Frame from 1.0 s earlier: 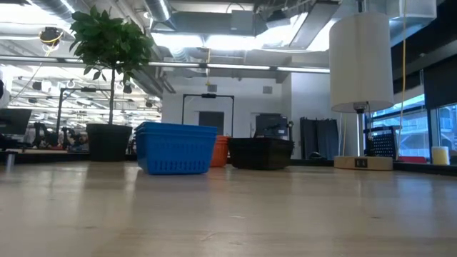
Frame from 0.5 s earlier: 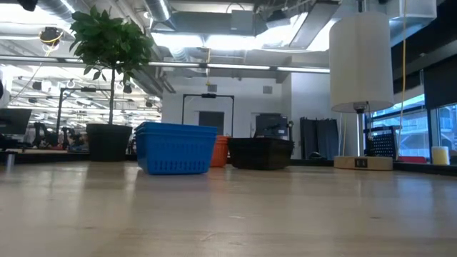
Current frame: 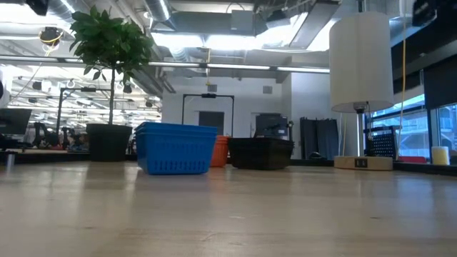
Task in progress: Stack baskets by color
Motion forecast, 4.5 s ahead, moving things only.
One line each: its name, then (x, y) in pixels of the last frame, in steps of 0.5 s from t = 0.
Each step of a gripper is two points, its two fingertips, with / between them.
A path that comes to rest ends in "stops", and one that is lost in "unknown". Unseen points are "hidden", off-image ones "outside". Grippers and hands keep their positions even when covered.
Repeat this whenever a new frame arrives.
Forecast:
robot's left gripper: outside outside (118, 38)/(118, 38) (116, 62)/(116, 62) (115, 67)/(115, 67) stops
robot's right gripper: outside outside (372, 33)/(372, 33) (371, 50)/(371, 50) stops

